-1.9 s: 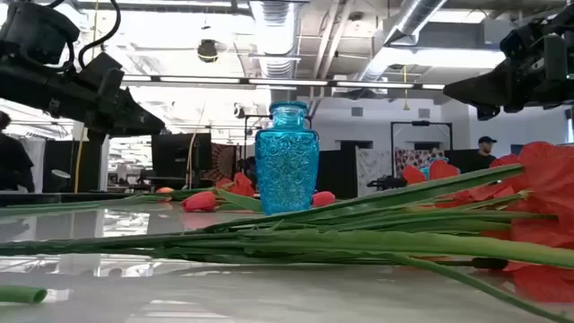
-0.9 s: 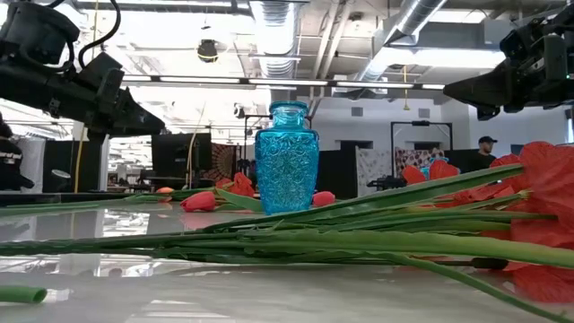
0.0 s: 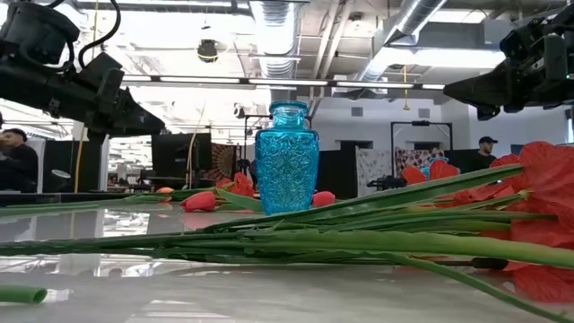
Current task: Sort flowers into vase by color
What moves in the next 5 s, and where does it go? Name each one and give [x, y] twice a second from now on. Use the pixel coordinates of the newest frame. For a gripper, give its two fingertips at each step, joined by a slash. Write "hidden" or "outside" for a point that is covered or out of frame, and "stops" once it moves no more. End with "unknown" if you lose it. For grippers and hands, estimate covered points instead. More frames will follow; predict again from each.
robot's left gripper: [160, 133]/[164, 128] [161, 136]/[164, 124] [161, 133]/[165, 117] [174, 57]/[176, 42] [240, 44]/[241, 33] [260, 66]/[261, 58] [243, 80]/[243, 69] [240, 82]/[241, 70] [223, 92]/[222, 81] [222, 82]/[222, 71] [216, 66]/[219, 48]
robot's right gripper: [445, 93]/[444, 94] [445, 93]/[444, 94] [444, 90]/[443, 91] [440, 51]/[440, 53] [405, 20]/[404, 24] [407, 34]/[402, 44] [502, 56]/[453, 70] [436, 118]/[406, 126] [367, 183]/[360, 186] [346, 206]/[345, 206] [362, 222]/[361, 222]

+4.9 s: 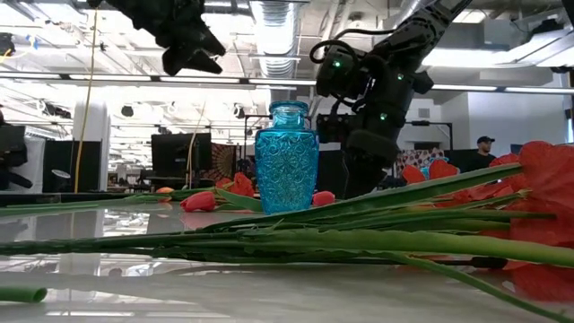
red tulip with green stem: [278, 205] [287, 196] [291, 120] [276, 78] [268, 54] [266, 49] [266, 48] [265, 30] [265, 22] stops
robot's left gripper: [220, 71]/[222, 54] [207, 56]/[211, 37] [208, 52]/[211, 32] [218, 55]/[221, 32] [243, 65]/[247, 41] [284, 59]/[288, 36] [287, 60]/[285, 34] [266, 52]/[264, 30] [269, 37]/[268, 14] [269, 28]/[269, 16] [269, 21]/[269, 21]
robot's right gripper: [361, 223]/[361, 222] [345, 191]/[345, 191] [334, 130]/[334, 130] [309, 104]/[309, 105] [286, 63]/[286, 64] [285, 61]/[285, 62] [285, 63]/[286, 63] [283, 45]/[283, 45] [281, 36]/[281, 37] [281, 36]/[281, 36] [280, 30]/[282, 42]

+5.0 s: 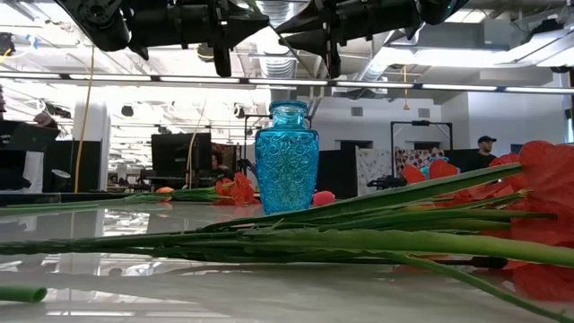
red tulip with green stem: [266, 22] [265, 18] [237, 14] [263, 13] [283, 21] [278, 37] [281, 50] [285, 63] [277, 66] [270, 68] [267, 69]
robot's left gripper: [269, 21]/[269, 21] [266, 17]/[266, 17] [232, 8]/[232, 8] outside outside [272, 16]/[272, 16] [270, 38]/[270, 38] [284, 51]/[285, 46] [247, 64]/[242, 42] [164, 70]/[148, 57] outside
robot's right gripper: [280, 30]/[282, 42] [282, 3]/[282, 41] [301, 33]/[306, 75] [382, 3]/[378, 45] outside/[404, 22] outside/[395, 32] outside/[394, 35] stops

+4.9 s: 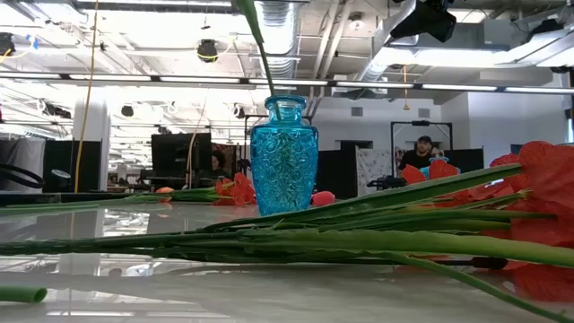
pinkish-red tulip with green stem: [377, 202] [377, 202] [377, 202] [377, 202] [377, 202] [377, 202] [377, 202] hidden hidden [378, 190] [366, 160]
robot's left gripper: outside outside [292, 14]/[292, 5] [362, 103]/[367, 98] [365, 163]/[372, 163] [338, 188]/[340, 189] [327, 195]/[329, 197] [325, 201]/[327, 203] [324, 202]/[325, 203] [329, 182]/[329, 182] [320, 147]/[321, 147]
robot's right gripper: [397, 2]/[396, 37] [389, 6]/[394, 40] [389, 0]/[400, 38] [413, 45]/[416, 67] [412, 58]/[411, 78] [393, 53]/[396, 74] stops

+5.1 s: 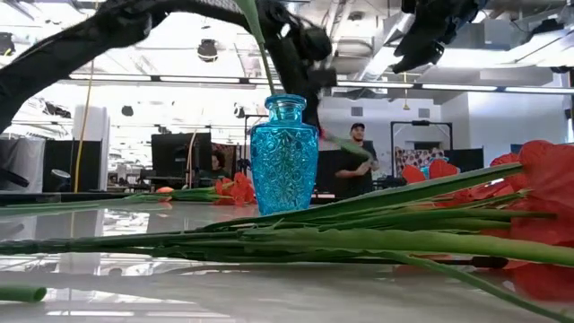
pinkish-red tulip with green stem: [362, 153] [346, 96] [341, 89] [340, 88] [341, 87] [341, 87] [344, 65] [352, 24] [357, 6] [339, 2] [330, 5]
robot's left gripper: [316, 134]/[317, 133] [296, 73]/[296, 72] [286, 73]/[287, 71] [286, 70]/[286, 68] [287, 68]/[287, 66] [285, 54]/[284, 46] [269, 11]/outside [278, 2]/outside outside outside outside
robot's right gripper: [395, 58]/[395, 73] [375, 90]/[376, 85] [365, 108]/[365, 100] [361, 109]/[362, 106] [362, 104]/[362, 104] [362, 106]/[362, 106] [353, 90]/[353, 91] [349, 2]/[348, 3] outside outside outside

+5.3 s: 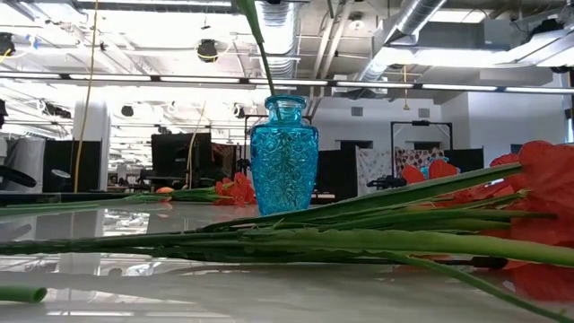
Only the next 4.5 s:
pinkish-red tulip with green stem: [329, 5] [327, 6] [327, 5] hidden [278, 9] [285, 19] [289, 28] [288, 36] [284, 45] [284, 60]
robot's left gripper: outside outside outside outside outside outside [293, 1]/[293, 1] [293, 11]/[293, 11] [287, 23]/[287, 23] [285, 32]/[284, 30]

